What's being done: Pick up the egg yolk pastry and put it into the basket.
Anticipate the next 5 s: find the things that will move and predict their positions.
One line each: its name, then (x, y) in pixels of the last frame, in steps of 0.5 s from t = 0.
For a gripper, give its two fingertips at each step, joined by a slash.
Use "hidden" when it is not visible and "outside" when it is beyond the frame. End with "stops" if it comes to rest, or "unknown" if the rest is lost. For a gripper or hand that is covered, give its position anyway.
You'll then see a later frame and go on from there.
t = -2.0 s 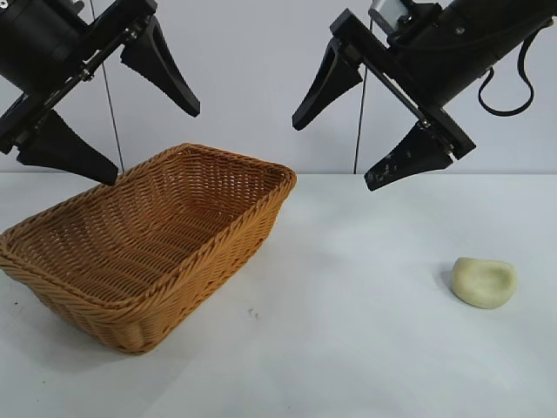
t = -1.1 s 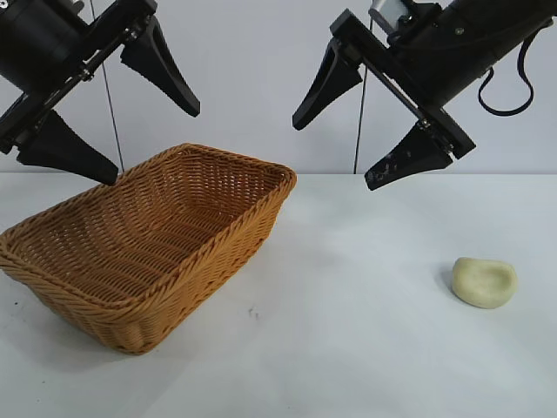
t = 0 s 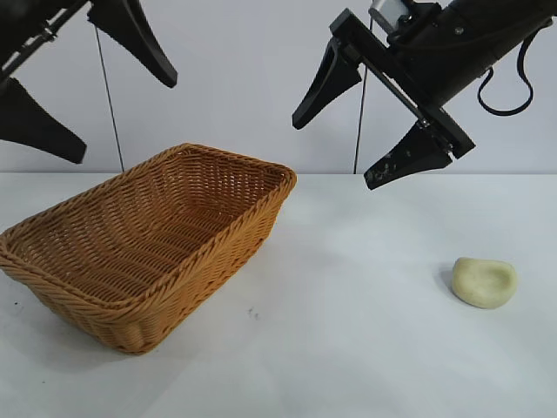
woven wicker basket: (150, 244) (150, 244) (150, 244) (150, 244) (150, 244) (155, 242) (163, 239) (173, 213) (192, 191) (211, 217) (232, 245)
robot's left gripper: (41, 166)/(111, 117) (4, 204)/(81, 154) outside/(61, 218) (16, 283)/(85, 237) (48, 351)/(109, 305) (54, 351)/(104, 312) (77, 316)/(86, 309) (68, 231)/(77, 227) (60, 247)/(69, 244) (102, 244)/(110, 242) (121, 277)/(128, 274)

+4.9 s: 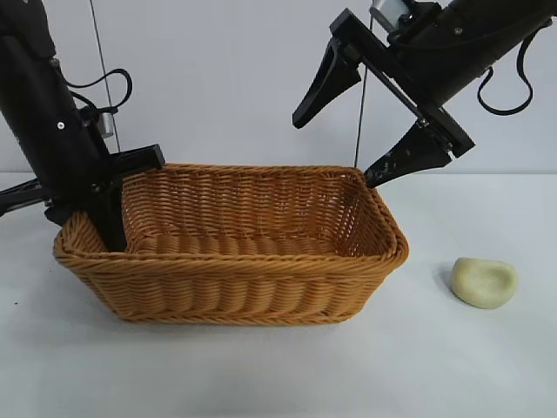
robot's left gripper: (119, 275)/(127, 272) (116, 274)/(139, 268) (101, 254)/(156, 239) (91, 123)/(145, 114) outside/(57, 114) outside outside stops
robot's right gripper: (318, 151)/(366, 186) (318, 151)/(366, 186) (319, 152)/(366, 186) (319, 152)/(366, 186) (318, 151)/(366, 186) (318, 151)/(366, 186) (318, 151)/(366, 186) (318, 152)/(366, 186) (318, 153)/(366, 187) (323, 115)/(371, 146) (464, 137)/(525, 133)

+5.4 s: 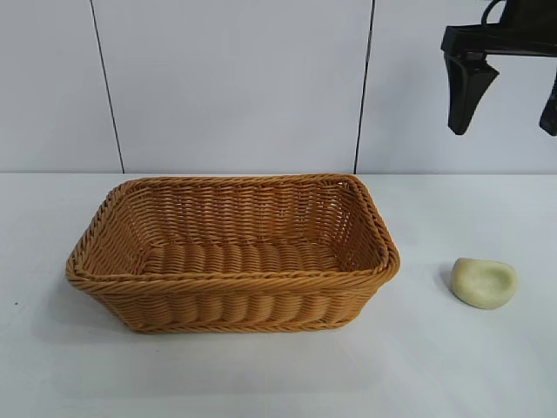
pale yellow egg yolk pastry: (484, 282) (484, 282) (484, 282) (489, 254) (497, 208) (459, 163) (378, 126) (267, 154) (236, 222) (233, 247) (231, 255)
robot's right gripper: (496, 154)/outside (473, 241)/(531, 239) (467, 288)/(524, 287) (497, 291)/(506, 291) (509, 200)/(515, 200) (484, 141)/(489, 141) (322, 133)/(327, 133) (252, 187)/(256, 187) (241, 239)/(247, 239) (228, 253)/(280, 242) (260, 149)/(313, 135)

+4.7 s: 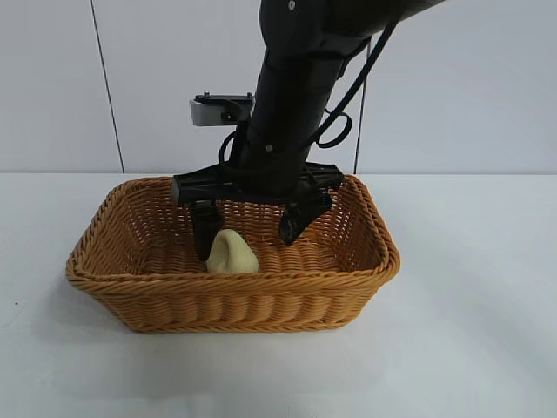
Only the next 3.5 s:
robot's right gripper: (243, 218)/(295, 204) (278, 136)/(330, 122) (430, 121)/(484, 111) (493, 120)/(549, 115) outside outside stops

